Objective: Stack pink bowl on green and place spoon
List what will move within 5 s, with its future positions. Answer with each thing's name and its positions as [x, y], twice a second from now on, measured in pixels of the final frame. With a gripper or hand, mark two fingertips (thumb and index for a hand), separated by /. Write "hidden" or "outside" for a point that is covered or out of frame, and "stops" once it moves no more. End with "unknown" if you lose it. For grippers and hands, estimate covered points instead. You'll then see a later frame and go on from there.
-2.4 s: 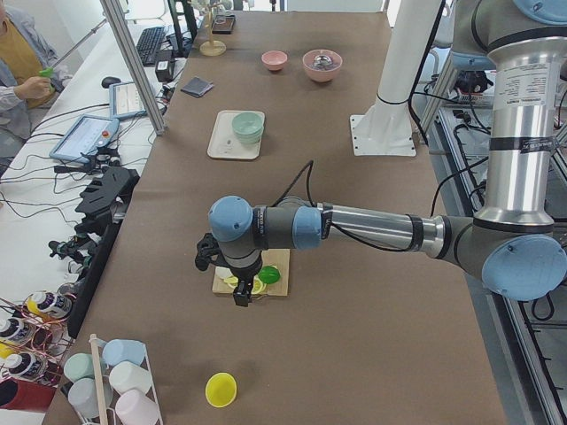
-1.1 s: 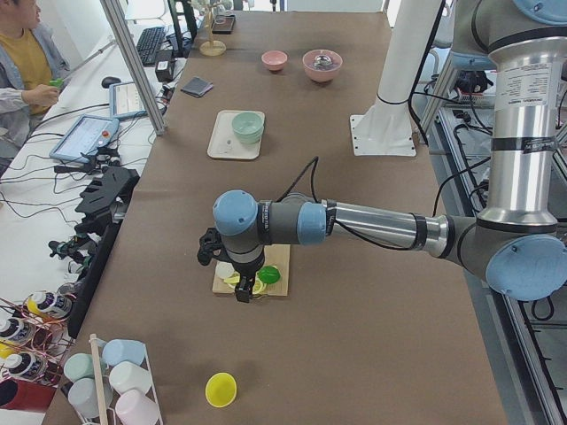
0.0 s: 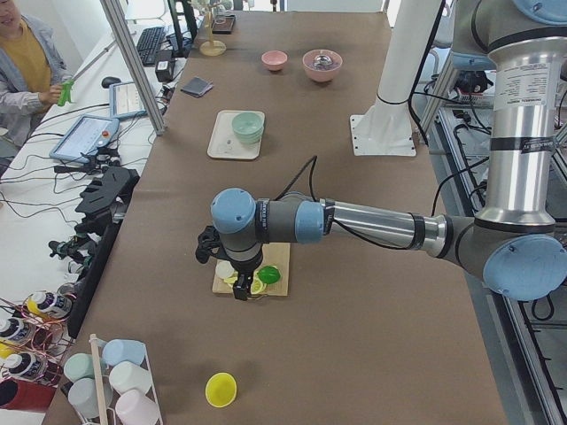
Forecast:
small pink bowl: [275, 60] [275, 60] [275, 60] [275, 60] [275, 60] [275, 60] [275, 60] [274, 61] [265, 63] [252, 70] [246, 86]
hand on the left: [59, 86]/[64, 89] [58, 83]/[63, 87] [57, 80]/[62, 85] [55, 80]/[60, 86] [47, 89]/[54, 96] [44, 102]/[51, 106] stops
robot's left gripper: [247, 294]/[257, 263] [249, 296]/[258, 265] [248, 293]/[258, 262] [249, 292]/[257, 261] [247, 283]/[252, 253] [251, 269]/[253, 243] [252, 265]/[252, 241] [254, 265]/[254, 241] [254, 257]/[253, 234] [246, 249]/[243, 227] [245, 241]/[240, 222]
robot's right gripper: [276, 10]/[274, 3] [276, 10]/[273, 2] [277, 11]/[274, 4] [279, 14]/[275, 7] [277, 22]/[275, 15] [272, 43]/[272, 35] [275, 52]/[275, 46] [276, 54]/[276, 51] [272, 53]/[272, 53] [256, 63]/[256, 62] [252, 79]/[252, 79]

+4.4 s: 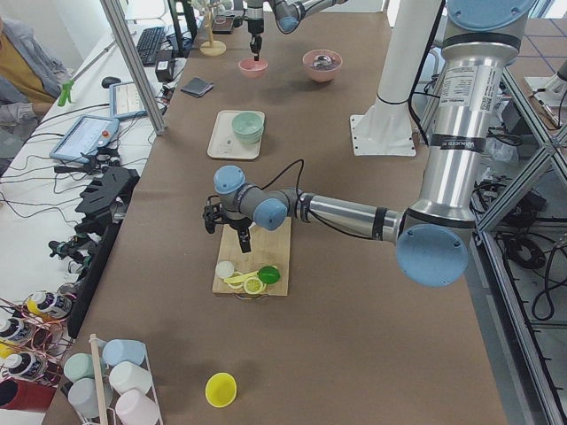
small pink bowl: [253, 67] [247, 83] [245, 99] [245, 111] [246, 116] stops
white spoon: [259, 220] [259, 220] [259, 220] [259, 220] [259, 220] [259, 220] [259, 220] [260, 220] [262, 213] [255, 175] [249, 147]
robot's left gripper: [247, 250]/[245, 228] [244, 242]/[240, 222] [246, 238]/[241, 219] [246, 236]/[241, 217] [249, 234]/[244, 215] [253, 234]/[247, 216] [257, 234]/[251, 218] [257, 229]/[254, 222] [257, 220]/[257, 218] [249, 182]/[249, 181] [240, 139]/[239, 138]
robot's right gripper: [258, 60]/[258, 60] [252, 76]/[252, 76] [252, 94]/[252, 94] [253, 104]/[253, 104] [253, 108]/[253, 108] [253, 110]/[253, 110] [247, 107]/[253, 103] [245, 99]/[254, 94] [243, 95]/[252, 90] [244, 77]/[253, 73] [247, 57]/[254, 53]

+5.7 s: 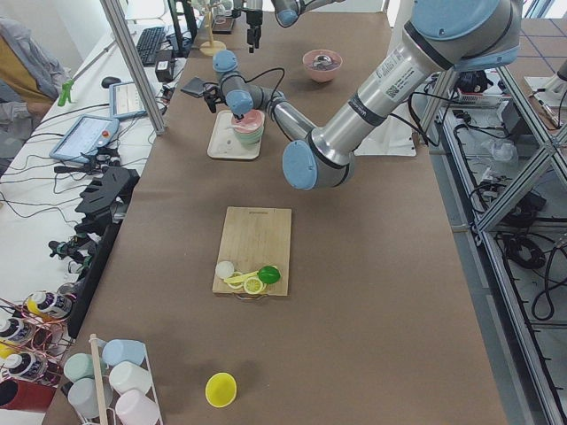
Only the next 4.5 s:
robot's left gripper: [239, 123]/[237, 118] [244, 144]/[236, 126] [241, 198]/[241, 175] [239, 260]/[246, 234] [236, 296]/[247, 267] [238, 299]/[248, 270] [247, 298]/[256, 268] [248, 301]/[256, 270] stops
robot's right gripper: [253, 52]/[258, 48] [252, 50]/[258, 45] [256, 36]/[258, 31] [263, 22]/[262, 15] [267, 18]/[265, 12] [269, 19]/[266, 12] [269, 18]/[266, 12] [270, 17]/[268, 11] [271, 14]/[269, 7] [271, 12]/[269, 3]

